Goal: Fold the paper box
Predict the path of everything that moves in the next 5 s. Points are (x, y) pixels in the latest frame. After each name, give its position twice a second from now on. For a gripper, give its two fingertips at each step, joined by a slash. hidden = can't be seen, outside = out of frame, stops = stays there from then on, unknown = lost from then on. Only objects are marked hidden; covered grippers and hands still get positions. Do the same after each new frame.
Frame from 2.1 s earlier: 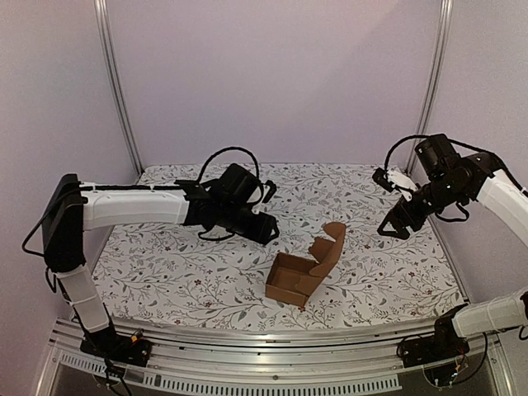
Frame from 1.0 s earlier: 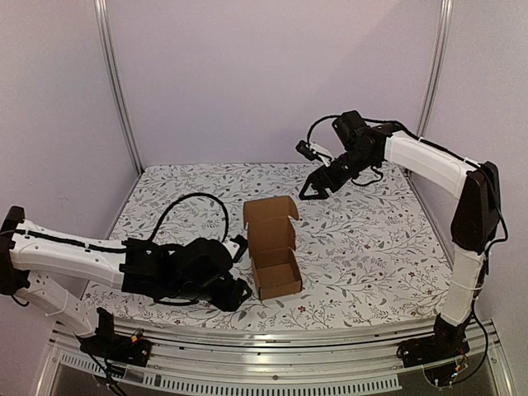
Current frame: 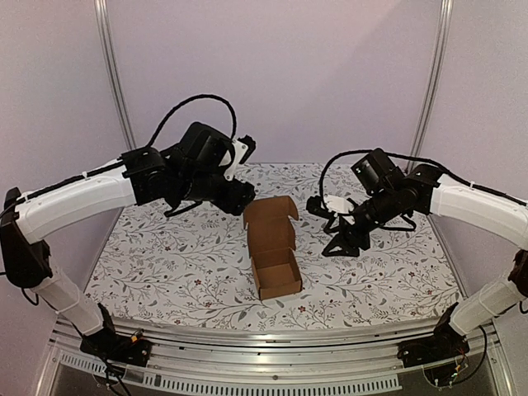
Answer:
robot's left gripper: (230, 183)/(253, 197) (188, 230)/(208, 241) (235, 231)/(251, 242) (254, 230)/(267, 240) (255, 228)/(269, 240) (227, 224)/(240, 235) (249, 229)/(259, 239) (263, 232)/(271, 241) (266, 231)/(275, 240) (227, 236)/(240, 252) (233, 256)/(245, 270)
robot's right gripper: (325, 253)/(327, 232) (318, 237)/(321, 221) (304, 231)/(307, 220) (298, 237)/(301, 227) (303, 240)/(306, 229) (321, 223)/(323, 212) (304, 233)/(305, 224) (301, 235)/(301, 229) stops

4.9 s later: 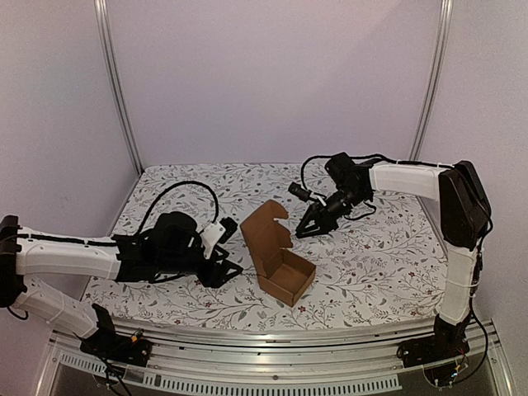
brown cardboard box: (276, 254) (284, 253) (300, 242) (306, 237) (306, 237) (306, 237) (298, 236) (275, 229) (277, 230) (276, 231) (276, 236)
robot's left gripper: (230, 257)/(242, 271) (254, 247)/(264, 258) (269, 247)/(274, 253) (268, 243)/(274, 249) (262, 174)/(279, 179) (274, 204)/(285, 206) (275, 208)/(275, 208) (255, 197)/(255, 197) (259, 199)/(259, 199) stops
robot's right gripper: (298, 236)/(298, 232) (293, 239)/(293, 235) (292, 239)/(292, 236) (300, 241)/(301, 237) (335, 241)/(335, 231) (338, 236)/(342, 224) (337, 239)/(341, 228) (335, 242)/(338, 231) (303, 263)/(302, 250) (261, 262)/(260, 257) (258, 246)/(258, 242)

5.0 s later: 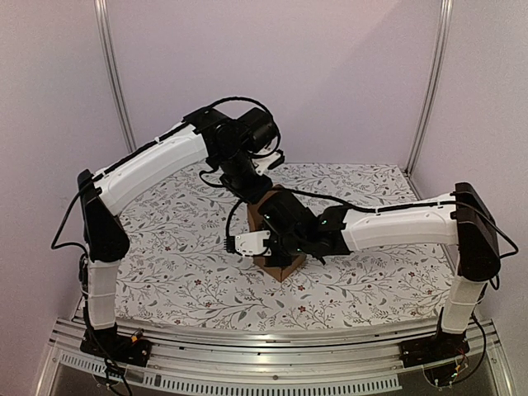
brown cardboard box: (276, 237) (278, 238) (281, 239) (283, 239) (284, 239) (285, 238) (288, 236) (290, 236) (293, 234) (295, 233) (303, 237)
robot's left gripper: (257, 202)/(257, 202) (262, 208)/(262, 208) (264, 209)/(264, 209) (266, 210)/(266, 210) (271, 211)/(271, 211) (272, 210)/(272, 210) (275, 210)/(275, 210) (278, 209)/(278, 209) (281, 208)/(281, 208) (284, 208)/(284, 208) (294, 212)/(294, 212)
robot's right gripper: (258, 246)/(258, 242) (266, 244)/(266, 240) (269, 252)/(269, 247) (276, 262)/(276, 257) (321, 233)/(322, 227) (314, 209)/(317, 205) (299, 230)/(302, 227) (304, 231)/(306, 228) (310, 217)/(313, 215) (300, 227)/(302, 224) (317, 230)/(320, 228)

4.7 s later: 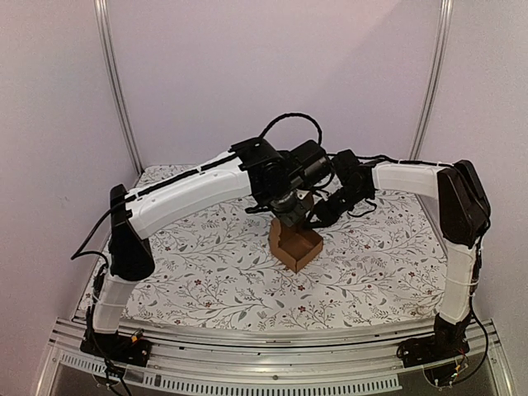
brown cardboard box: (295, 233) (308, 239) (303, 238) (296, 238) (284, 237) (272, 236) (263, 235) (264, 231) (264, 233) (266, 234) (269, 236)
robot's left gripper: (288, 210)/(288, 210) (298, 214)/(298, 214) (296, 213)/(296, 213) (284, 210)/(284, 210) (272, 207)/(272, 207) (254, 207)/(254, 207) (245, 209)/(245, 209) (247, 206)/(247, 206) (242, 207)/(242, 207) (244, 208)/(244, 208) (247, 209)/(247, 209)
robot's right gripper: (305, 227)/(308, 224) (327, 231)/(329, 229) (346, 223)/(353, 212) (333, 180)/(338, 172) (309, 241)/(311, 229) (275, 240)/(279, 223) (273, 242)/(279, 225) (272, 255)/(278, 236) (252, 261)/(259, 243) (252, 247)/(257, 236) (256, 249)/(261, 240)

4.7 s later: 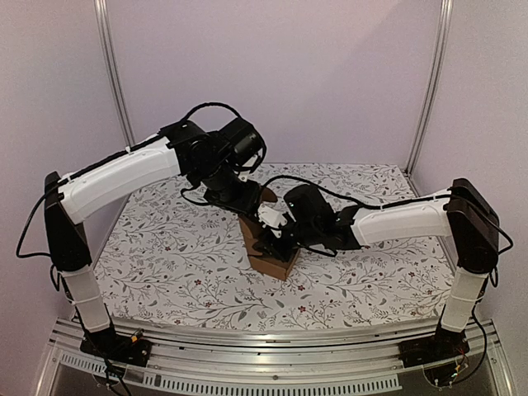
robot's left gripper: (245, 209)/(245, 209) (250, 209)/(250, 209) (258, 213)/(258, 213) (261, 211)/(261, 211) (261, 211)/(261, 211) (258, 208)/(258, 208) (239, 196)/(254, 206) (204, 254)/(221, 264) (251, 243)/(265, 255) (241, 234)/(256, 247) (201, 188)/(236, 203)
robot's right gripper: (254, 248)/(259, 239) (260, 251)/(265, 241) (267, 256)/(272, 246) (266, 261)/(271, 250) (269, 263)/(274, 252) (307, 241)/(313, 228) (330, 215)/(337, 207) (312, 228)/(319, 223) (303, 244)/(309, 240) (308, 251)/(314, 247) (322, 215)/(332, 202)

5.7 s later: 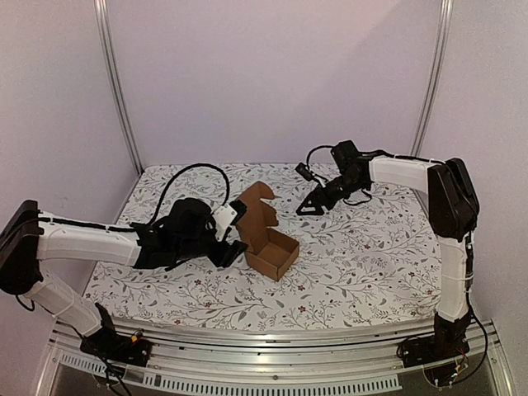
brown cardboard box: (265, 232) (271, 231) (279, 232) (291, 234) (294, 236) (296, 237) (299, 236) (301, 236) (301, 234) (307, 234) (312, 235)
robot's left gripper: (231, 231)/(246, 247) (244, 225)/(253, 235) (257, 224)/(262, 233) (270, 237)/(274, 246) (275, 241)/(280, 253) (265, 232)/(273, 248) (283, 223)/(292, 242) (286, 231)/(294, 250) (288, 230)/(297, 246) (293, 233)/(302, 250) (295, 239)/(303, 257)
robot's right gripper: (298, 213)/(305, 206) (281, 220)/(284, 212) (284, 227)/(286, 219) (289, 233)/(291, 224) (297, 238)/(298, 227) (314, 229)/(317, 218) (319, 241)/(323, 237) (318, 244)/(322, 242) (318, 246)/(322, 245) (321, 244)/(325, 244) (337, 223)/(342, 223)

